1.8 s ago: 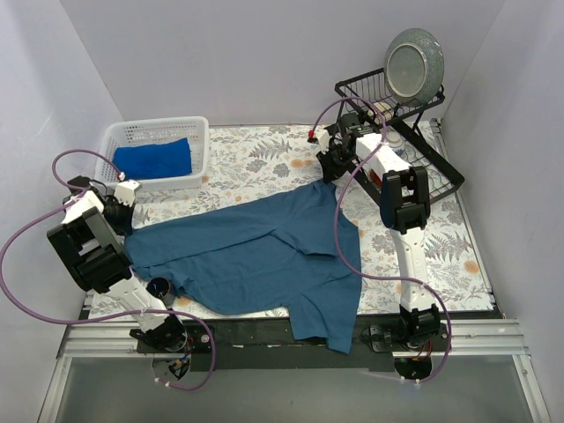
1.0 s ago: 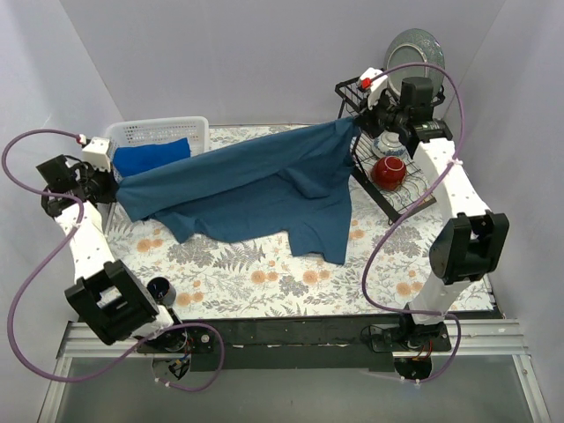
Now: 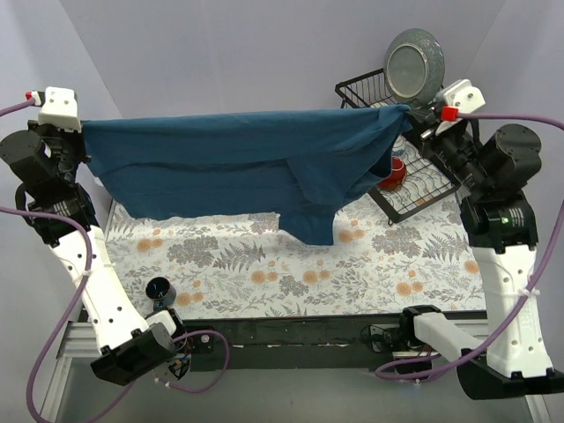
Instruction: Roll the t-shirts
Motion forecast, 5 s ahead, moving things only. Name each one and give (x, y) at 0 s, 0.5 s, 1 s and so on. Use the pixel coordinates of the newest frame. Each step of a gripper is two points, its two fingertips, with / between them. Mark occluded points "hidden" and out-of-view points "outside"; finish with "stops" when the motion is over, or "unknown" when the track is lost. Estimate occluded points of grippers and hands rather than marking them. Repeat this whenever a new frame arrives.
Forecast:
teal t-shirt: (248, 166) (260, 176) (261, 206) (255, 195) (251, 153) (265, 202) (273, 277) (270, 261) (263, 247) (255, 241) (251, 234)
robot's left gripper: (67, 123)/(70, 124) (38, 118)/(42, 118) (41, 115)/(46, 115) (138, 189)/(140, 189) (106, 132)/(109, 132) (83, 153)/(87, 153) (92, 172)/(96, 172) (150, 229)/(152, 230) (133, 231)/(135, 231) (128, 214)/(130, 214) (124, 212)/(126, 213)
robot's right gripper: (409, 108)/(409, 108) (453, 117)/(453, 117) (449, 110)/(449, 110) (357, 145)/(357, 145) (367, 90)/(367, 90) (417, 134)/(417, 134) (420, 142)/(420, 142) (360, 182)/(360, 182) (344, 158)/(344, 158) (331, 157)/(331, 157) (326, 151)/(326, 151)

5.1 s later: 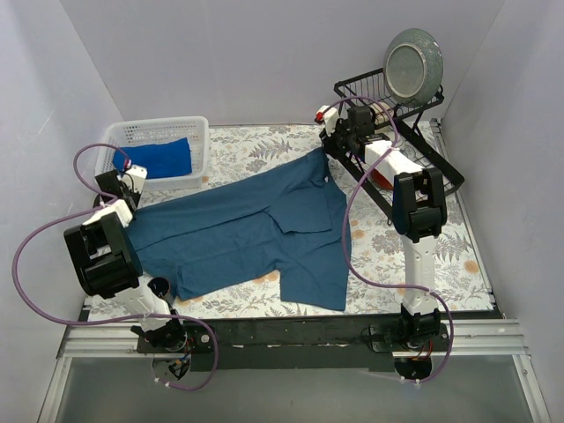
dark blue mug: (160, 291) (160, 291) (160, 291) (160, 290) (153, 281) (125, 292) (85, 319) hidden hidden (95, 307) hidden
robot's left gripper: (120, 211)/(126, 213) (109, 202)/(130, 206) (145, 242)/(161, 252) (151, 269)/(167, 278) (148, 273)/(151, 274) (113, 273)/(115, 274) (67, 311)/(69, 311) (75, 302)/(77, 302) (78, 303)/(86, 303) (74, 242)/(95, 247) (155, 206)/(170, 208)
robot's right gripper: (325, 150)/(328, 146) (323, 154)/(330, 146) (322, 181)/(329, 173) (322, 187)/(329, 178) (322, 188)/(329, 178) (325, 195)/(331, 186) (328, 193)/(334, 183) (327, 193)/(334, 184) (328, 198)/(334, 189) (327, 199)/(333, 190) (318, 176)/(324, 168)

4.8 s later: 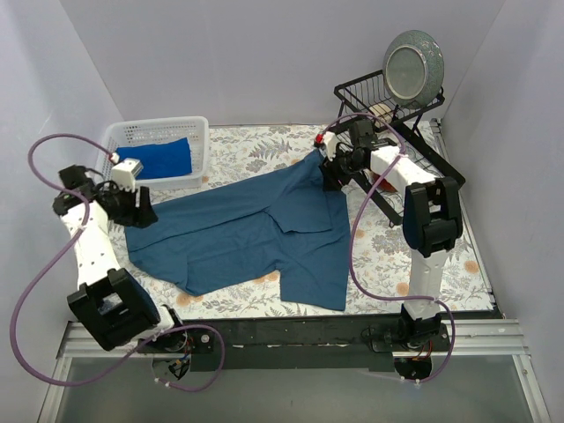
teal t-shirt: (250, 233) (250, 233) (237, 231) (232, 232) stops
robot's left gripper: (141, 214)/(158, 217) (155, 211)/(162, 209) (135, 221)/(140, 220) (166, 198)/(179, 197) (258, 216)/(267, 225) (271, 224)/(276, 235) (270, 221)/(273, 226) stops
robot's right gripper: (323, 189)/(329, 180) (309, 170)/(316, 161) (311, 165)/(318, 156) (315, 195)/(320, 183) (315, 221)/(315, 207) (314, 217)/(316, 204) (313, 218)/(315, 205) (310, 229)/(310, 216) (306, 227)/(307, 220) (307, 222)/(308, 221) (304, 218)/(304, 218)

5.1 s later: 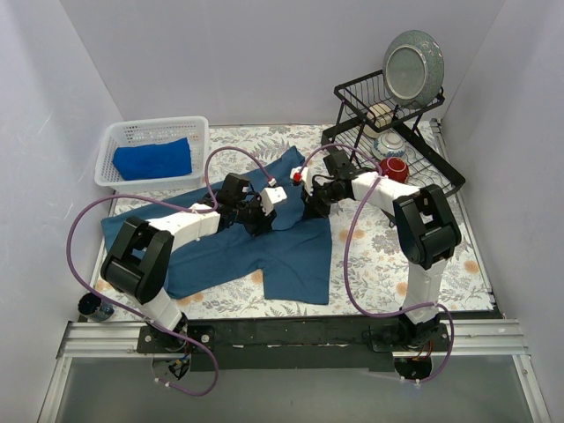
robot's left gripper: (269, 222)/(272, 230) (269, 227)/(271, 231) (268, 227)/(269, 228) (251, 213)/(253, 215) (255, 186)/(258, 189) (254, 185)/(258, 189) (253, 182)/(258, 186) stops
robot's right gripper: (303, 217)/(303, 217) (297, 209)/(297, 209) (295, 206)/(295, 206) (288, 211)/(288, 211) (292, 215)/(292, 215) (294, 218)/(294, 218) (290, 205)/(294, 198) (310, 155)/(318, 148) (299, 156)/(308, 149) (299, 159)/(304, 155) (300, 157)/(300, 157)

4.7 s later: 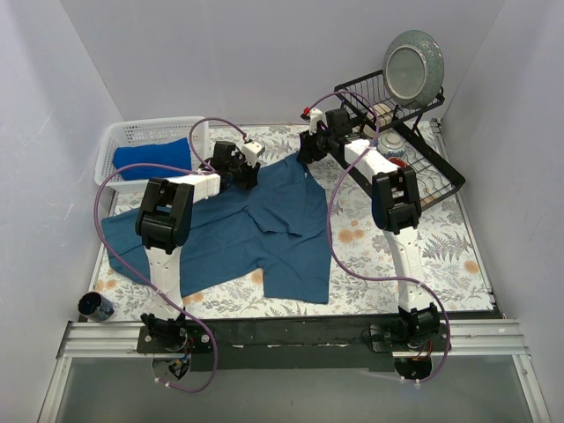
robot's left gripper: (252, 179)/(257, 183) (251, 179)/(256, 183) (250, 178)/(255, 182) (253, 178)/(260, 183) (277, 222)/(282, 228) (260, 239)/(266, 244) (265, 223)/(272, 229) (249, 237)/(255, 242) (229, 217)/(241, 227) (203, 221)/(218, 230) (189, 217)/(207, 224)
robot's right gripper: (297, 159)/(303, 155) (302, 157)/(302, 157) (307, 156)/(307, 156) (304, 151)/(308, 148) (290, 166)/(292, 165) (291, 166)/(294, 165) (291, 165)/(294, 165) (291, 165)/(294, 165) (292, 170)/(297, 166) (322, 249)/(319, 236) (325, 287)/(316, 276)

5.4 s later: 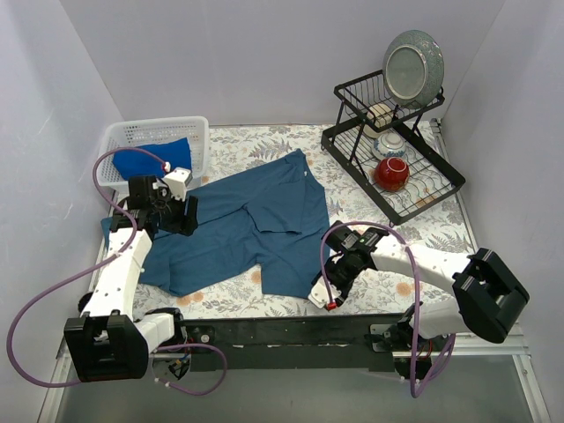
robot's left gripper: (179, 219)/(198, 224) (175, 220)/(194, 224) (170, 226)/(189, 232) (153, 233)/(170, 237) (160, 239)/(173, 244) (166, 256)/(176, 261) (162, 254)/(171, 259) (165, 259)/(172, 263) (165, 250)/(167, 251) (160, 261)/(162, 261) (144, 265)/(146, 264)
robot's right gripper: (328, 297)/(317, 287) (326, 304)/(320, 299) (324, 295)/(324, 295) (326, 283)/(326, 283) (319, 281)/(319, 281) (319, 281)/(319, 281) (319, 282)/(319, 282) (318, 282)/(318, 282) (319, 275)/(319, 275) (331, 241)/(331, 241) (328, 201)/(328, 201)

